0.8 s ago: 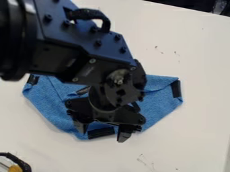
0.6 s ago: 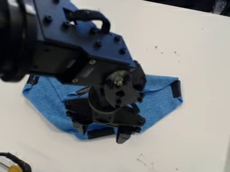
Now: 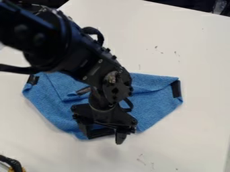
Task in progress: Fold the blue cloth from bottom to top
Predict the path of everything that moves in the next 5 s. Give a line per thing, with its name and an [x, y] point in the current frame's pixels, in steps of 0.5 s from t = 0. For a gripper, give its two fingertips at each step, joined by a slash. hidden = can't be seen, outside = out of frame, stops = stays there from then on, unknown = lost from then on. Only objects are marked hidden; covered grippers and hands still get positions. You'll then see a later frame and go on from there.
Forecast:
blue cloth: [100, 99] [100, 99] [100, 99] [100, 99] [100, 100] [100, 100] [100, 100] [100, 100] [101, 100] [105, 95] [110, 88]
black robot gripper: [88, 138]/[118, 144] [89, 139]/[119, 143] [90, 138]/[115, 141] [95, 136]/[115, 139] [104, 125]/[115, 128] [107, 125]/[114, 127] [99, 135]/[121, 140] [98, 134]/[123, 140] [105, 135]/[116, 138] [113, 116]/[119, 117] [122, 82]/[127, 83]

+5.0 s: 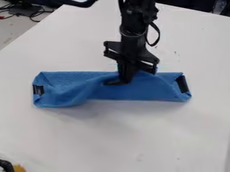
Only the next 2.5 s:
blue cloth: [110, 88] [114, 81] [117, 77] [117, 75] [117, 73] [117, 71]
black robot gripper: [122, 82]/[127, 83] [122, 77]/[127, 78] [125, 75]/[131, 76] [127, 65]/[139, 69] [130, 55]/[147, 61] [132, 44]/[156, 54]

